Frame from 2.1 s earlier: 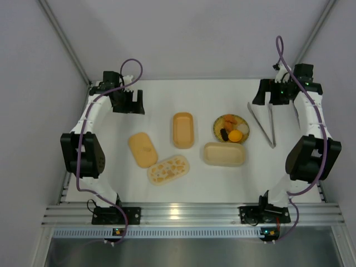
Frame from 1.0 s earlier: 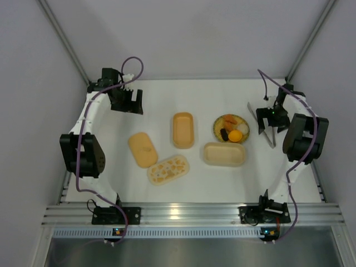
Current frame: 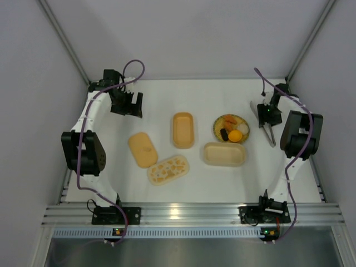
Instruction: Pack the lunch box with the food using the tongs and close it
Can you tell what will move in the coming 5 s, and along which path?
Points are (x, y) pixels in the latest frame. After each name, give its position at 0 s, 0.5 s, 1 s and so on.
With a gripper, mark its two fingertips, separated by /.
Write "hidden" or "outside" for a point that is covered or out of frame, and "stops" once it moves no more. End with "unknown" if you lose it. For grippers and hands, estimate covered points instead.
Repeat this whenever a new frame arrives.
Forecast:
metal tongs: (264, 123) (264, 120) (266, 114) (263, 116) (267, 124) (266, 128) (265, 130) (264, 131) (265, 131) (258, 125) (229, 122)
white round bun: (243, 129) (243, 129) (243, 129) (243, 129) (243, 129) (242, 128) (242, 126) (242, 127) (242, 126) (233, 116) (204, 116)
robot's left gripper: (125, 115)/(142, 117) (126, 115)/(142, 117) (128, 115)/(144, 117) (133, 112)/(148, 116) stops
robot's right gripper: (259, 127)/(269, 126) (261, 123)/(268, 122) (264, 118)/(269, 117) (261, 121)/(266, 119) (265, 129)/(272, 125) (263, 133)/(268, 130) (263, 134)/(267, 132) (263, 137)/(268, 134) (264, 135)/(266, 134) (260, 126)/(262, 125) (227, 125)/(228, 124)

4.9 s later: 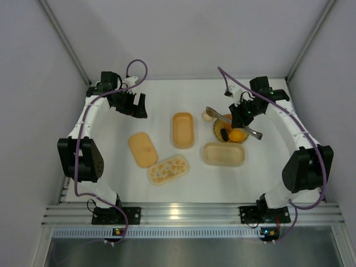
metal tongs: (233, 122) (212, 120) (208, 123) (204, 126) (218, 128) (245, 132) (265, 136) (268, 135) (268, 134) (265, 135) (264, 139)
white round bun: (207, 116) (188, 116) (185, 120) (182, 123) stops
robot's right gripper: (232, 127)/(234, 125) (213, 125)/(214, 124) (208, 128)/(209, 127) (203, 131)/(206, 128) (205, 125)/(209, 121) (241, 129)/(246, 125) (266, 140)/(271, 138) (263, 143)/(268, 142) (264, 138)/(269, 137) (262, 139)/(267, 139) (261, 143)/(264, 143)

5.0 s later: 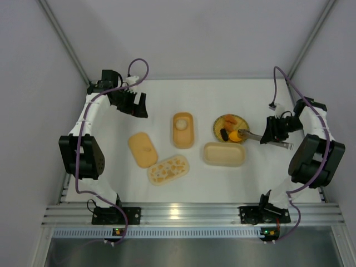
metal tongs: (264, 139) (261, 129) (219, 126) (209, 127) (205, 128) (215, 115) (251, 112) (252, 118) stops
round orange fruit: (236, 136) (231, 126) (190, 131) (184, 133) stops
robot's right gripper: (261, 143)/(264, 143) (258, 133)/(260, 133) (218, 131)/(219, 130) (209, 131)/(210, 130) (204, 133)/(207, 130) (215, 119)/(219, 116) (251, 117)/(258, 113) (250, 124)/(257, 120) (249, 126)/(255, 124) (251, 127)/(254, 125) (251, 123)/(255, 121)

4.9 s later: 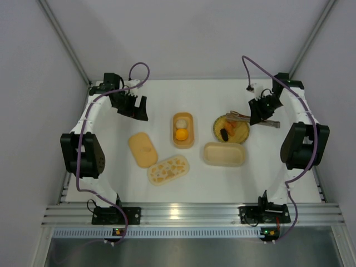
metal tongs: (251, 120) (252, 119) (243, 140) (239, 150) (237, 149) (238, 142) (245, 133) (247, 129) (247, 129) (249, 128) (251, 129)
orange fried drumstick: (231, 121) (230, 121) (218, 143) (215, 155) (214, 153) (211, 153) stops
robot's right gripper: (251, 124)/(254, 122) (252, 121)/(256, 119) (242, 144)/(245, 141) (238, 156)/(241, 154) (236, 153)/(239, 150) (236, 145)/(240, 141) (243, 137)/(248, 134) (245, 133)/(252, 130) (245, 133)/(252, 130) (246, 133)/(251, 131) (251, 130)/(255, 128)

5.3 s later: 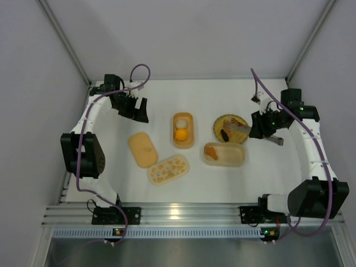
metal tongs: (252, 131) (246, 148) (246, 152) (246, 150) (247, 147) (248, 149) (250, 151) (248, 144) (246, 138) stops
orange-brown chicken wing: (228, 130) (220, 150) stops
robot's right gripper: (250, 135)/(254, 133) (243, 154)/(246, 151) (244, 155)/(247, 153) (244, 155)/(247, 152) (245, 149)/(248, 146) (247, 156)/(250, 153) (246, 157)/(250, 152) (245, 147)/(249, 143) (244, 142)/(250, 139) (241, 141)/(248, 138) (242, 141)/(247, 139)

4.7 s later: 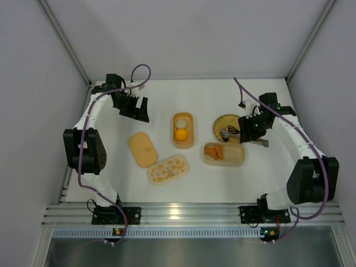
metal tongs: (244, 137) (244, 137) (244, 131) (249, 131) (252, 145) (253, 155) (253, 153) (257, 134) (263, 129) (265, 130) (264, 133)
black sea cucumber: (224, 135) (225, 135) (225, 129) (226, 126) (229, 141) (230, 153) (228, 156) stops
robot's left gripper: (136, 117)/(149, 121) (136, 117)/(149, 121) (136, 117)/(149, 121) (136, 117)/(149, 121) (137, 118)/(150, 121) (137, 118)/(150, 121) (137, 118)/(150, 121) (137, 118)/(150, 121) (136, 117)/(149, 120) (136, 123)/(149, 127) (135, 132)/(146, 138)
robot's right gripper: (241, 141)/(248, 138) (243, 141)/(246, 139) (243, 134)/(246, 133) (248, 134)/(251, 132) (252, 153)/(255, 151) (252, 158)/(255, 156) (251, 159)/(256, 155) (255, 136)/(259, 134) (264, 126)/(268, 126) (261, 138)/(268, 137) (255, 137)/(272, 135)

